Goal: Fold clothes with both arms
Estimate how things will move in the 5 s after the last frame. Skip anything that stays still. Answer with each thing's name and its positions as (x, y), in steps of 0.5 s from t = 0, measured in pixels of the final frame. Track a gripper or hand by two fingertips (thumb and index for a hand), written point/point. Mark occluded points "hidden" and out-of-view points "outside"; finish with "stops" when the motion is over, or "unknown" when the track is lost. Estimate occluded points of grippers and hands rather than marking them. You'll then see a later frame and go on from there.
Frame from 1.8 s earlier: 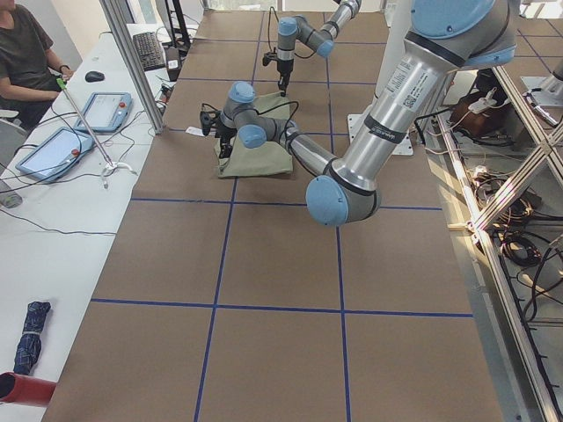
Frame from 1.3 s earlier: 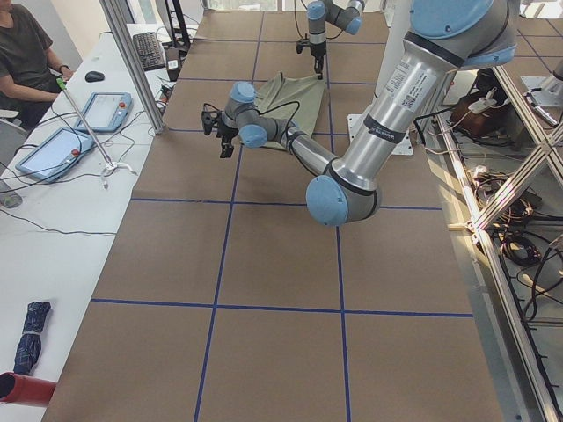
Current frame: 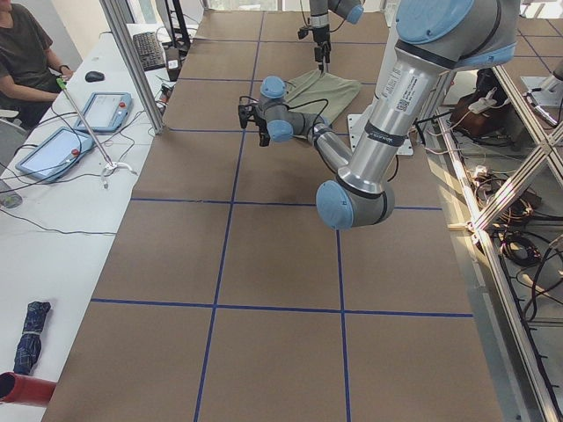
olive green shirt: (315, 104) (313, 104) (310, 104) (308, 104) (304, 106) (292, 113) (277, 122) (267, 127) (263, 127) (260, 127) (259, 127)
robot's left gripper: (260, 146)/(257, 127) (309, 140)/(301, 124) (319, 143)/(311, 128) (317, 142)/(311, 131) (304, 138)/(303, 137) (274, 143)/(273, 142) (238, 144)/(237, 142) (211, 140)/(210, 138) (202, 146)/(202, 134) (203, 148)/(205, 129) (220, 134)/(223, 114)
robot's right gripper: (324, 71)/(329, 65) (296, 59)/(303, 55) (292, 58)/(299, 55) (291, 58)/(299, 55) (291, 58)/(298, 54) (289, 56)/(297, 53) (288, 57)/(296, 54) (288, 57)/(295, 54) (287, 62)/(294, 59) (284, 75)/(289, 70) (273, 93)/(276, 84)

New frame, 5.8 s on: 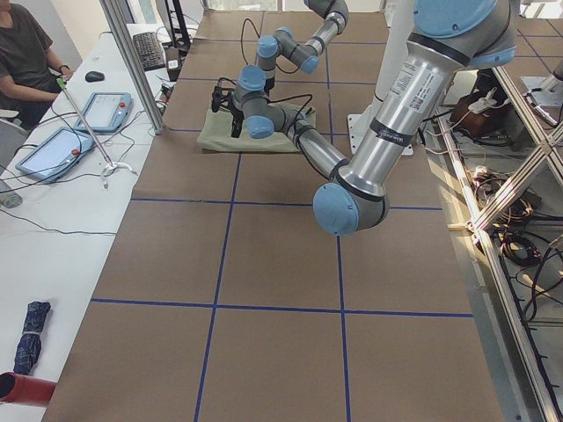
robot's right gripper: (265, 112)/(267, 100) (271, 116)/(271, 102) (273, 117)/(273, 103) (274, 117)/(273, 103) (274, 116)/(274, 102) (273, 113)/(273, 99) (275, 109)/(275, 95) (274, 105)/(273, 91) (271, 98)/(270, 85) (270, 98)/(268, 85) (279, 105)/(278, 92)

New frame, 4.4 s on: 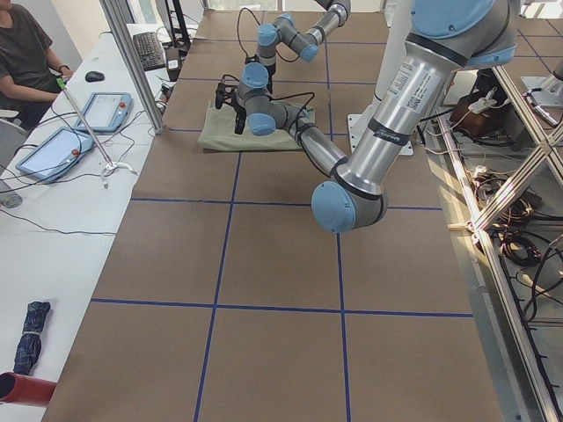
robot's left gripper: (237, 131)/(240, 111) (238, 131)/(241, 110) (238, 133)/(242, 113) (239, 135)/(242, 114) (239, 135)/(242, 114) (240, 135)/(243, 114) (243, 134)/(246, 114) (250, 135)/(252, 115) (289, 141)/(284, 122) (308, 148)/(300, 131) (312, 149)/(304, 134)
robot's right gripper: (270, 97)/(268, 84) (276, 103)/(275, 90) (291, 112)/(290, 99) (302, 113)/(301, 100) (308, 113)/(306, 99) (306, 110)/(304, 97) (307, 100)/(306, 86) (309, 95)/(307, 82) (307, 91)/(305, 79) (302, 87)/(301, 77) (302, 87)/(300, 77)

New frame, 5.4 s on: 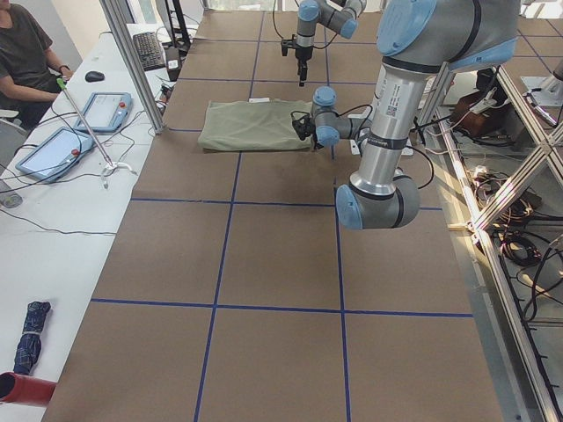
robot's left gripper: (316, 149)/(308, 136) (311, 147)/(305, 136) (311, 149)/(303, 135) (311, 150)/(302, 135) (309, 148)/(303, 138) (306, 143)/(305, 141) (310, 136)/(309, 135) (313, 132)/(312, 131) stops
robot's right gripper: (302, 87)/(300, 77) (302, 87)/(300, 77) (302, 87)/(300, 77) (302, 87)/(300, 77) (302, 87)/(301, 77) (302, 87)/(301, 77) (305, 90)/(306, 80) (312, 100)/(316, 91) (312, 105)/(318, 96) (314, 112)/(320, 103) (314, 113)/(320, 104)

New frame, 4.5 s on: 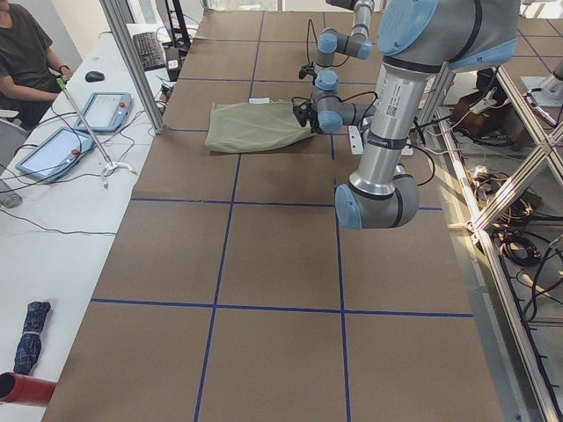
olive green shirt: (260, 126) (260, 126) (260, 126) (261, 126) (262, 125) (264, 125) (275, 128) (282, 129) (274, 130) (269, 131) (266, 132)
robot's left gripper: (313, 132)/(312, 130) (313, 132)/(312, 130) (313, 131)/(312, 130) (313, 131)/(312, 129) (313, 131)/(312, 129) (314, 130)/(313, 128) (332, 129)/(331, 127) (336, 124)/(335, 122) (305, 125)/(304, 123) (283, 131)/(282, 129) (264, 136)/(263, 134)
robot's right gripper: (314, 112)/(320, 103) (314, 113)/(320, 104) (314, 113)/(321, 104) (316, 113)/(319, 108) (316, 111)/(316, 111) (315, 106)/(315, 106) (322, 93)/(322, 93) (324, 88)/(324, 88) (298, 90)/(298, 89) (276, 91)/(276, 91) (261, 98)/(262, 97)

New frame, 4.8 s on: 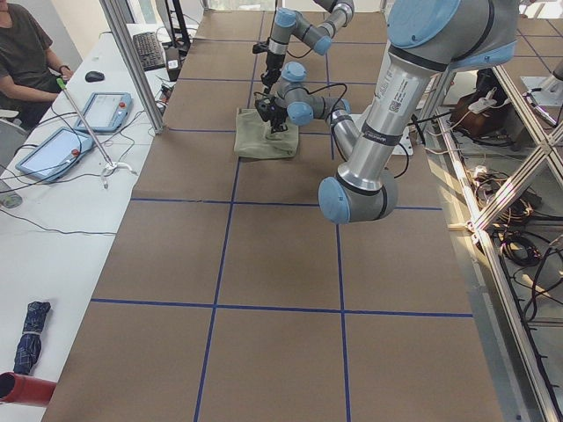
hand on the right: (64, 77)/(69, 78) (64, 77)/(69, 78) (64, 77)/(69, 78) (64, 77)/(69, 78) (64, 77)/(69, 78) (64, 77)/(69, 78) (65, 76)/(71, 77) (49, 54)/(53, 56) (26, 25)/(26, 29) (20, 19)/(20, 23) (18, 17)/(18, 21)
robot's left gripper: (271, 133)/(270, 131) (252, 142)/(248, 134) (234, 148)/(228, 130) (220, 162)/(218, 143) (210, 165)/(211, 145) (206, 166)/(208, 145) (206, 165)/(208, 145) (211, 172)/(214, 152) (213, 201)/(223, 180) (212, 249)/(228, 226) (225, 270)/(239, 244)
robot's right gripper: (266, 95)/(267, 95) (254, 102)/(255, 102) (244, 97)/(254, 93) (260, 108)/(268, 101) (265, 126)/(267, 114) (252, 135)/(254, 122) (230, 131)/(233, 119) (225, 114)/(228, 103) (235, 60)/(236, 52) (252, 21)/(252, 15) (267, 10)/(266, 5)

